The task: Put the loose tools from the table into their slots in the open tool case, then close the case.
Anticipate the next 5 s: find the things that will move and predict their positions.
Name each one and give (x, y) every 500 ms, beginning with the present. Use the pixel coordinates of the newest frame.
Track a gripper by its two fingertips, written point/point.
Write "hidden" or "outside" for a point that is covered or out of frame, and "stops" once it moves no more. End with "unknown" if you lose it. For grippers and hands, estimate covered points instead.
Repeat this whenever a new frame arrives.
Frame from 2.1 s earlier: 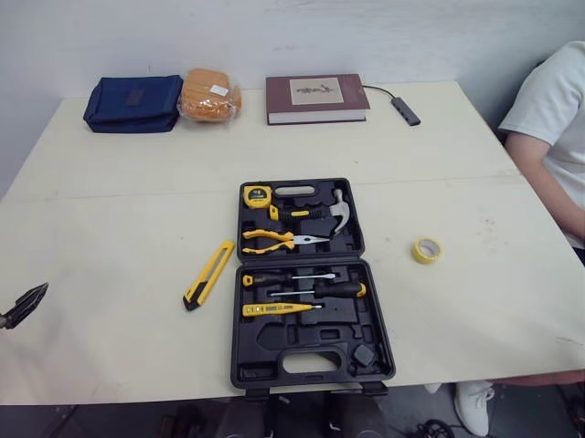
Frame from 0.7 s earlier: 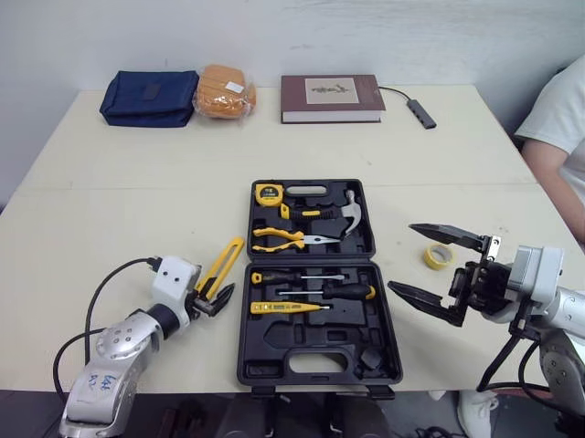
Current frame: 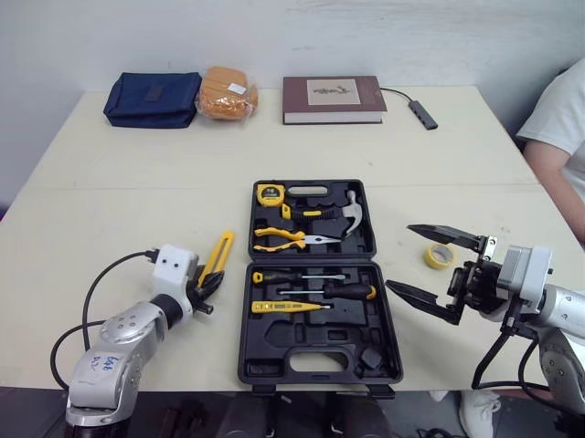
yellow utility knife: (215, 263) (276, 281) (306, 308) (318, 334) (317, 332) (318, 334) stops
left gripper: (207, 266)/(225, 272) (267, 276)/(274, 299) (294, 302)/(299, 326) (302, 328)/(307, 348) (302, 325)/(307, 346) (320, 312)/(318, 354) (325, 315)/(323, 347) (327, 322)/(325, 336) (327, 325)/(326, 331) (321, 320)/(319, 331) (277, 285)/(278, 311)
right gripper: (407, 226)/(385, 282) (431, 241)/(410, 294) (433, 266)/(416, 323) (425, 287)/(411, 349) (432, 296)/(415, 355) (436, 297)/(419, 356) (438, 297)/(420, 354) (440, 296)/(420, 351) (441, 291)/(419, 343) (449, 282)/(422, 332) (464, 271)/(431, 317)

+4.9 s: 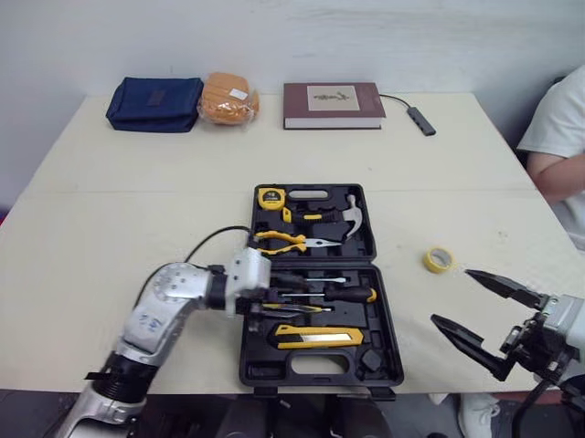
yellow tape roll: (439, 260) (435, 257) (433, 255) (433, 254) (434, 254) (434, 254) (437, 253) (438, 255) (406, 279) (373, 335) (372, 359)
left gripper: (309, 285)/(303, 313) (151, 287)/(175, 301) (41, 280)/(88, 287) (130, 236)/(164, 260) (212, 205)/(235, 246) (268, 228)/(280, 279) (305, 242)/(310, 300) (307, 244)/(312, 303) (306, 253)/(305, 315) (303, 281)/(296, 346) (304, 297)/(295, 363)
right gripper: (464, 271)/(431, 317) outside outside outside (504, 235)/(474, 271) (463, 243)/(451, 280) (435, 248)/(433, 284) (437, 254)/(434, 273) (409, 281)/(405, 294) (377, 339)/(375, 355) (375, 364)/(375, 379)

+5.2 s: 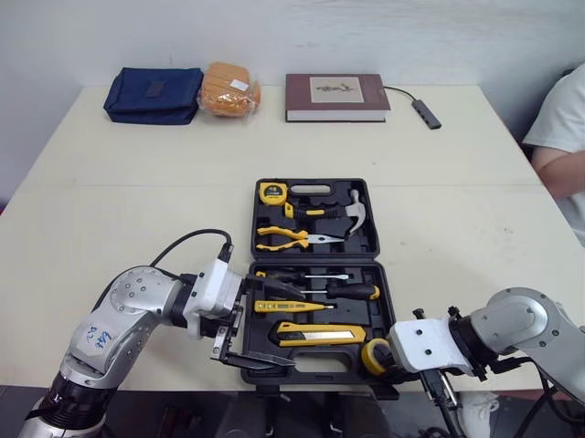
yellow utility knife: (317, 334) (317, 334) (317, 334) (317, 334) (317, 334) (317, 334) (317, 334) (317, 334) (315, 333) (312, 327) (308, 312)
yellow tape roll: (378, 357) (376, 355) (376, 357) (375, 357) (375, 357) (375, 357) (375, 357) (375, 357) (373, 355) (370, 347) (365, 330)
black plastic tool case: (319, 286) (319, 286) (319, 286) (319, 286) (319, 286) (319, 286) (319, 286) (319, 286) (317, 284) (315, 279) (311, 265)
left gripper: (306, 297)/(296, 364) (310, 281)/(305, 347) (307, 282)/(302, 348) (305, 283)/(300, 350) (299, 287)/(293, 351) (275, 275)/(275, 331) (247, 259)/(253, 306) (218, 244)/(232, 280) (237, 253)/(241, 270) (247, 255)/(245, 261) (245, 245)/(244, 253)
right gripper: (380, 361)/(379, 377) (379, 360)/(383, 383) (382, 364)/(396, 402) (371, 357)/(375, 373) (362, 359)/(361, 366) (378, 334)/(377, 340) (400, 303)/(399, 308) (421, 272)/(420, 276) (392, 261)/(392, 266) (372, 250)/(372, 256) (364, 240)/(364, 246)

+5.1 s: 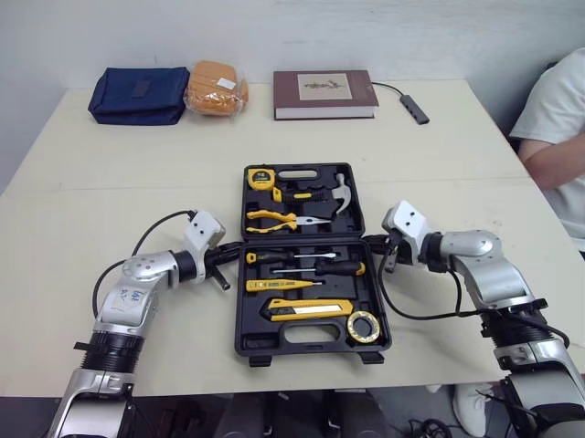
yellow utility knife: (307, 309) (307, 309) (307, 309) (308, 307) (308, 307) (310, 303) (311, 298) (311, 290) (310, 280) (309, 275) hidden
yellow tape roll: (364, 327) (364, 327) (364, 327) (365, 325) (365, 325) (366, 321) (367, 316) (363, 309) (358, 302) (355, 297) hidden
black plastic tool case: (310, 263) (310, 263) (309, 261) (311, 260) (311, 260) (312, 256) (314, 250) (313, 253) (312, 259) (310, 263) (310, 264)
left gripper: (245, 244)/(244, 252) (214, 236)/(221, 243) (207, 195)/(233, 208) (247, 212)/(261, 219) (248, 211)/(259, 217) (252, 210)/(261, 216) (256, 208)/(264, 214) (238, 207)/(251, 219) (214, 205)/(233, 225) (180, 210)/(206, 233) (178, 210)/(199, 226)
right gripper: (362, 238)/(363, 245) (383, 231)/(375, 249) (411, 202)/(387, 220) (367, 214)/(363, 222) (363, 215)/(358, 223) (361, 208)/(356, 216) (359, 198)/(356, 206) (373, 207)/(367, 218) (391, 222)/(380, 236) (423, 237)/(406, 257) (439, 270)/(424, 287)

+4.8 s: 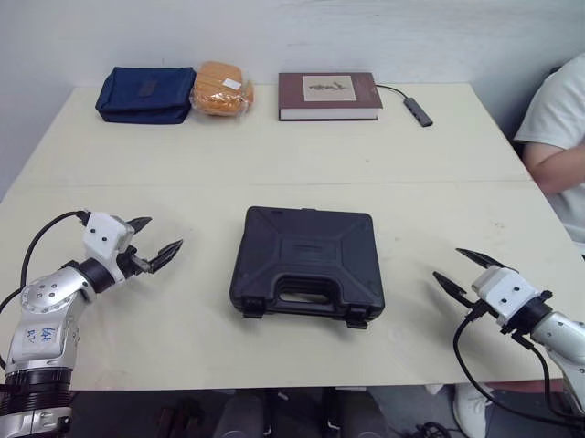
black plastic tool case: (308, 264) (314, 265) (314, 265) (322, 266) (328, 265) (331, 266) (320, 255) (320, 256) (321, 260) stops
left gripper: (152, 218)/(183, 240) (218, 197)/(224, 204) (251, 200)/(255, 205) (267, 209)/(270, 214) (256, 241)/(256, 246) (265, 221)/(266, 225) (262, 234)/(262, 239) (256, 233)/(257, 238) (250, 230)/(251, 234) (301, 225)/(301, 229) (365, 221)/(366, 224)
right gripper: (456, 248)/(433, 272) (412, 304)/(410, 308) (389, 322)/(388, 327) (366, 317)/(365, 322) (373, 289)/(372, 294) (378, 290)/(377, 295) (363, 280)/(362, 286) (367, 289)/(366, 294) (375, 303)/(374, 308) (396, 293)/(394, 297) (420, 277)/(418, 281)

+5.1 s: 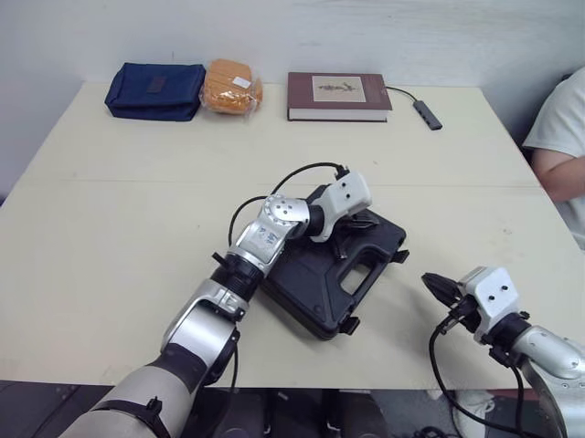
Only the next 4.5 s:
left gripper: (378, 220)/(379, 224) (390, 231)/(390, 235) (389, 232)/(389, 235) (388, 232)/(388, 235) (387, 232)/(387, 235) (384, 231)/(384, 235) (381, 235)/(381, 239) (380, 237)/(380, 241) (371, 241)/(371, 245) (317, 227)/(318, 232)
right gripper: (425, 274)/(422, 278) (412, 266)/(410, 271) (400, 257)/(399, 262) (401, 256)/(399, 261) (399, 257)/(397, 262) (398, 255)/(396, 259) (377, 229)/(375, 234) (423, 250)/(421, 255) (429, 273)/(427, 278) (430, 289)/(428, 295)

